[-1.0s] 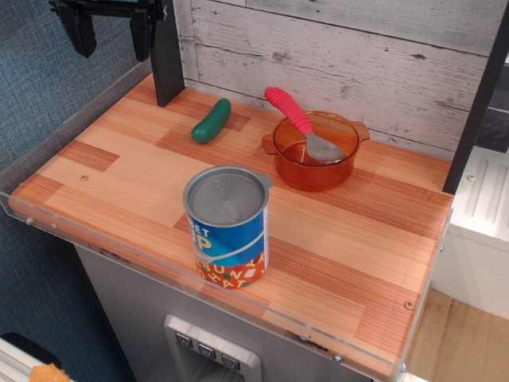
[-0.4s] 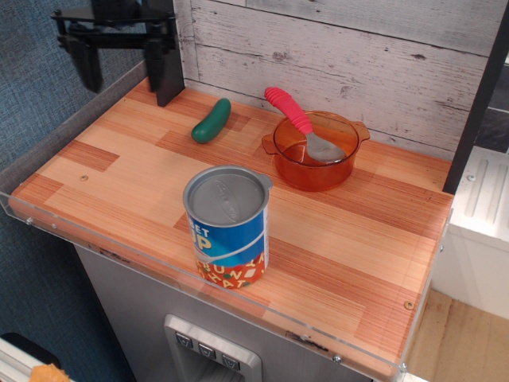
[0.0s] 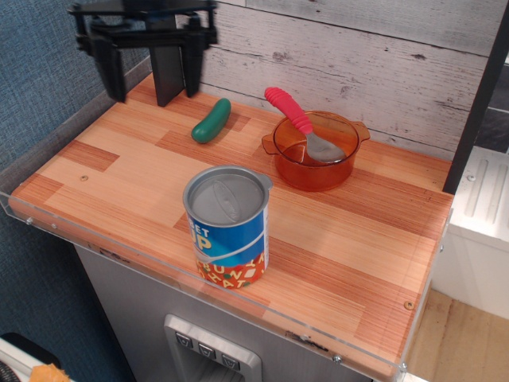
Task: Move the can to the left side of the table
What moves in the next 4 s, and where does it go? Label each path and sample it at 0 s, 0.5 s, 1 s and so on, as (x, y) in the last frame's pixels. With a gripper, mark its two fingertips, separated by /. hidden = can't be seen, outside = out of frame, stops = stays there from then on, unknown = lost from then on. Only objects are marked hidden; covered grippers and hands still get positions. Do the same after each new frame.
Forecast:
alphabet soup can: (228, 228) (228, 228) (228, 228) (214, 219) (190, 197) (152, 160) (132, 141) (125, 132) (120, 127)
black robot gripper: (120, 101)/(191, 96) (184, 191)/(262, 175) (227, 257)/(302, 235) (209, 250)/(276, 225) (183, 229)/(244, 205) (148, 193)/(203, 170) (127, 173)/(181, 155) (124, 163)/(179, 147) (114, 151)/(177, 143)

